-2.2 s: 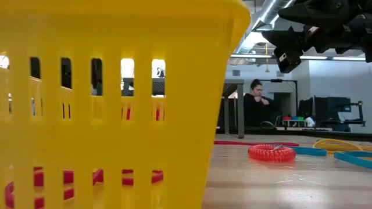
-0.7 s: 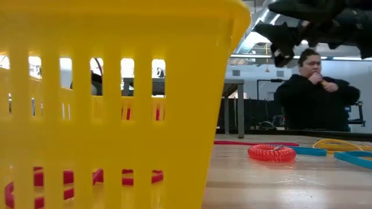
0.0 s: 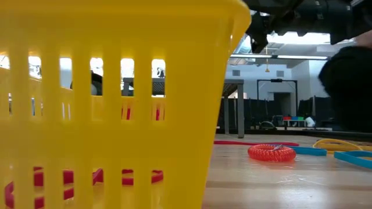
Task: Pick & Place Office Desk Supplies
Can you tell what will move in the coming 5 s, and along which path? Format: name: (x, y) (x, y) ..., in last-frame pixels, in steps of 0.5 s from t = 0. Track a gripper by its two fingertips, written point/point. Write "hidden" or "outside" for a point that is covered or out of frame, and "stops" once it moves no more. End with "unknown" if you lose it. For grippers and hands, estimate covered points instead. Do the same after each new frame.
red rubber band: hidden hidden hidden hidden hidden hidden hidden hidden hidden (73, 38) (73, 60)
robot gripper: (222, 0)/(221, 15) (189, 20)/(195, 34) (177, 50)/(183, 58) (176, 67)/(181, 71) (177, 70)/(180, 71) (177, 70)/(180, 71) (174, 46)/(177, 48) outside outside outside (81, 38)/(84, 39)

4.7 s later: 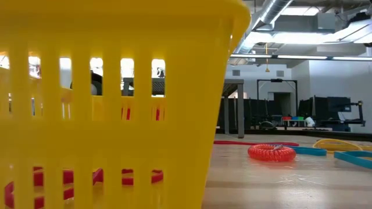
red rubber band: (73, 38) (73, 75) (87, 107) (90, 117) (88, 152) (86, 171) (84, 180) stops
robot gripper: outside (81, 38)/(84, 39) (83, 49)/(85, 51) (86, 64)/(90, 66) (103, 109)/(109, 109) (104, 73)/(117, 79) (102, 38)/(119, 49) outside outside outside (267, 51)/(264, 46)

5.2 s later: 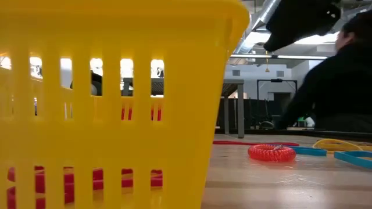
red rubber band: (253, 143) (253, 143) (253, 143) (253, 143) (253, 143) (253, 143) (253, 143) (253, 143) (253, 143) (257, 140) (258, 127)
robot gripper: (267, 51)/(264, 46) (263, 78)/(260, 74) (252, 107)/(250, 104) (243, 126)/(242, 123) (245, 134)/(243, 131) (248, 139)/(246, 136) (248, 139)/(246, 136) (248, 144)/(245, 142) (247, 145)/(244, 143) (249, 139)/(247, 138) (253, 120)/(251, 119)

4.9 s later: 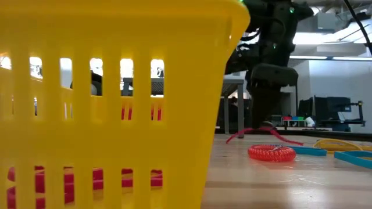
red rubber band: (263, 134) (237, 97) hidden hidden hidden hidden (144, 51) (133, 71) (117, 112) (113, 144) (109, 177)
robot gripper: (256, 129)/(254, 128) (241, 84)/(239, 83) outside outside outside outside (133, 15)/(135, 16) (130, 46)/(132, 47) (127, 73)/(131, 75) (121, 56)/(131, 62) (116, 39)/(131, 49)

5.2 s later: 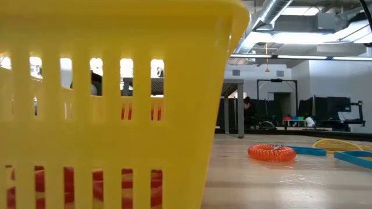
robot gripper: (113, 32)/(131, 44) (119, 12)/(137, 26) outside outside outside outside outside outside outside outside outside

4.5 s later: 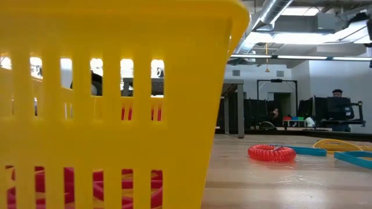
red rubber band: hidden hidden hidden hidden hidden hidden hidden hidden (330, 33) (283, 19) hidden
robot gripper: outside outside outside outside outside outside outside outside (320, 20)/(318, 18) (276, 10)/(274, 7) (220, 4)/(221, 5)

